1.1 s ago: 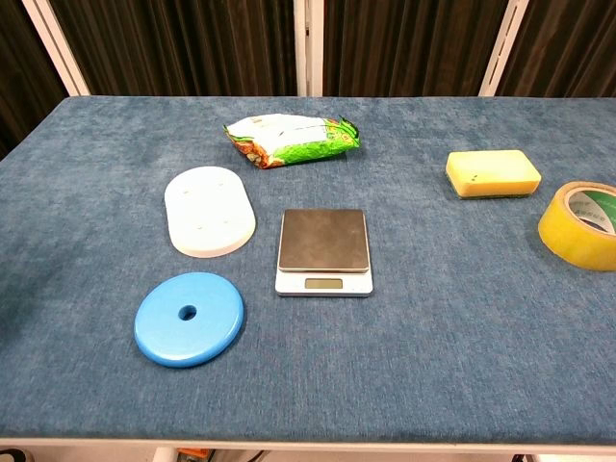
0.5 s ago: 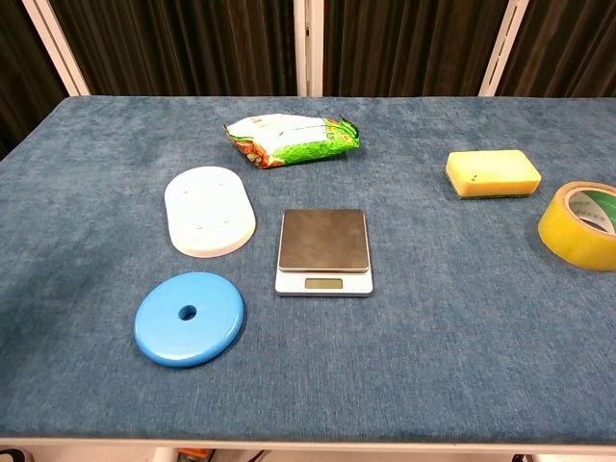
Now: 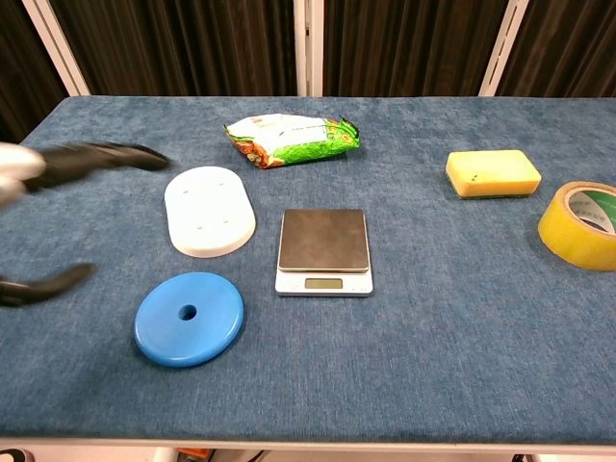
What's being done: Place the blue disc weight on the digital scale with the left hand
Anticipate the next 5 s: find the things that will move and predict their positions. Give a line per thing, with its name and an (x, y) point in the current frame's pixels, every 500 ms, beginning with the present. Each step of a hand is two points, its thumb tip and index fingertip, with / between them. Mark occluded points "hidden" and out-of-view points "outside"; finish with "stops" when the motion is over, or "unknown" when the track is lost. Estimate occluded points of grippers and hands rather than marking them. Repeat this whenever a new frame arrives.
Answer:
left robot hand: (91, 269)/(167, 165) (230, 307)/(294, 254) (248, 312)/(300, 266) (238, 321)/(287, 280) (238, 320)/(285, 281) (237, 320)/(285, 282) (238, 324)/(287, 284) (224, 321)/(274, 268) (194, 312)/(246, 236) (134, 377)/(208, 267) (152, 375)/(225, 262)

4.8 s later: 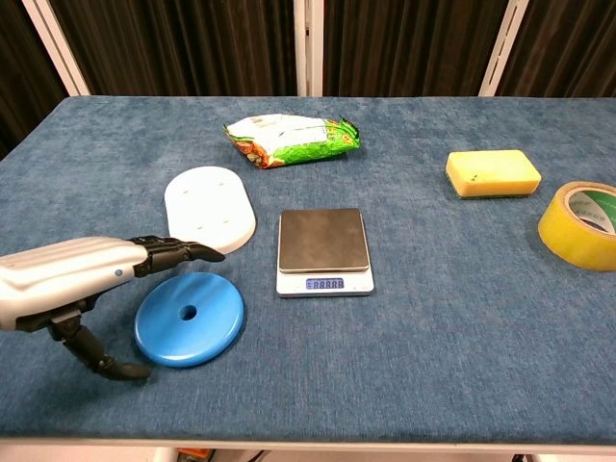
blue disc weight: (189, 319) (189, 319) (189, 320) (179, 320) (175, 318) (181, 313) (245, 248) (320, 230) (328, 226) (326, 228) (318, 230)
left robot hand: (146, 373)/(220, 258) (164, 381)/(235, 272) (174, 381)/(242, 278) (176, 379)/(237, 296) (177, 375)/(234, 295) (181, 372)/(242, 289) (247, 305)/(303, 223) (319, 280)/(370, 212) (329, 273)/(374, 209) (328, 273)/(374, 205) (320, 275)/(374, 197)

